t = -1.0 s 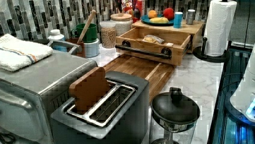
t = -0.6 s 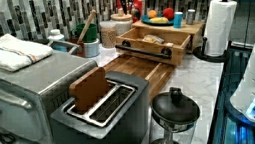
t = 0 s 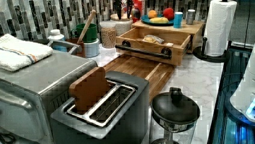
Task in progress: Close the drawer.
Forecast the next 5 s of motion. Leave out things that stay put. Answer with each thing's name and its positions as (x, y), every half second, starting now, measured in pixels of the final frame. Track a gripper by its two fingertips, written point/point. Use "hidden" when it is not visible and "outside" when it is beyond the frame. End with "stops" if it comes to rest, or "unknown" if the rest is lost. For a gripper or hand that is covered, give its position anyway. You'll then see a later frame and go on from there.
wooden drawer with black handle: (153, 45) (153, 45) (153, 45) (153, 45) (153, 45) (154, 44) (157, 42) (160, 39) (164, 36) (165, 34) (165, 34)
black robot gripper: (120, 19)/(129, 18) (122, 29)/(137, 26) (128, 41)/(135, 38) (132, 54)/(136, 51) (136, 67)/(137, 65) (141, 60)/(142, 59) (144, 55)/(146, 54) (147, 51)/(148, 50) (152, 47)/(153, 46) (154, 45)/(155, 44) (154, 45)/(155, 44)

